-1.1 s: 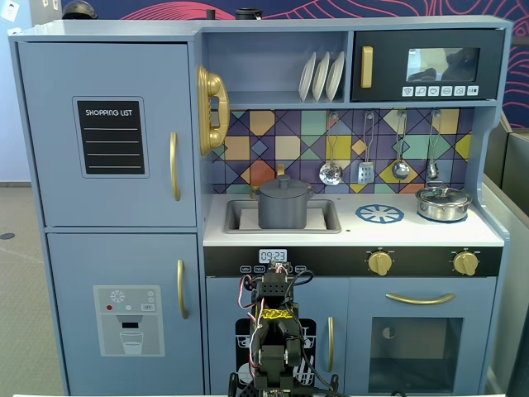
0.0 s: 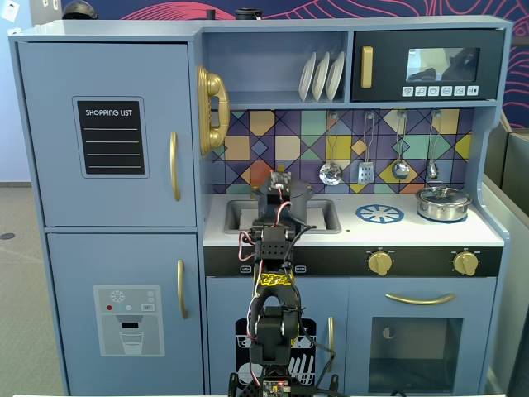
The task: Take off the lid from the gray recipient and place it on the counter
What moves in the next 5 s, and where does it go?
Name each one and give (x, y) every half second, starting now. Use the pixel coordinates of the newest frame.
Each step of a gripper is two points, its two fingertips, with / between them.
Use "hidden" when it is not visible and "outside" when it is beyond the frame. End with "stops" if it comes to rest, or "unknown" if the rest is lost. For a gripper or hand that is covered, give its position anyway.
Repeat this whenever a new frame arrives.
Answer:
gray round lid: (283, 187) (283, 187) (283, 187) (283, 187) (284, 181) (310, 183) (374, 213) (377, 225) stops
black robot gripper: (275, 201)/(288, 201) (276, 193)/(292, 193) (276, 186)/(296, 185) (278, 180)/(296, 180) (280, 174)/(288, 174) (305, 176)/(313, 176) (369, 206)/(377, 207) (372, 216)/(382, 217) (364, 213)/(379, 214) (325, 206)/(340, 208) (285, 251)/(300, 252)

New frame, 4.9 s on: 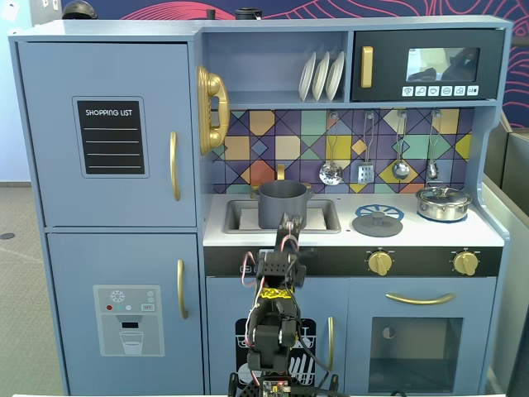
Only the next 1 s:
black robot gripper: (287, 245)/(303, 246) (277, 274)/(285, 275) (274, 282)/(280, 282)

